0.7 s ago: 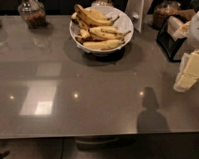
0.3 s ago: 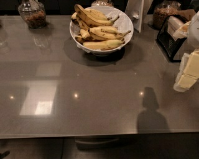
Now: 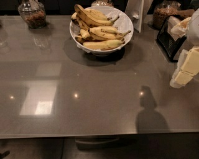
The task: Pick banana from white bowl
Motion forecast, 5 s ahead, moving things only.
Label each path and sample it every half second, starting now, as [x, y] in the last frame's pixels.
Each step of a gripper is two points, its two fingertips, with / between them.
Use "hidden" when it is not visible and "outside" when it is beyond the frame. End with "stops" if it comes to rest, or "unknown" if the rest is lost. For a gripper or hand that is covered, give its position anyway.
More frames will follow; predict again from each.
robot gripper with cream fingers: [174, 84]/[172, 31] [155, 69]/[158, 17] [130, 55]/[135, 6] [111, 45]/[118, 0] [107, 40]/[113, 0] [101, 31]/[107, 0] [96, 22]/[102, 0] [92, 17]/[97, 1] [90, 19]/[95, 2] [87, 22]/[92, 5] [85, 24]/[89, 9]

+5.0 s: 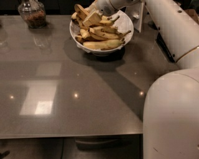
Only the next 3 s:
spotted yellow banana: [93, 19] [92, 19] [91, 17] [89, 15] [88, 13] [90, 11] [96, 11]
robot gripper with cream fingers: [85, 24]/[89, 9] [85, 23]/[89, 12] [84, 21]/[87, 11] [81, 18]/[85, 9] [80, 16]/[83, 7] [81, 14]/[85, 4] [86, 11]/[90, 2]

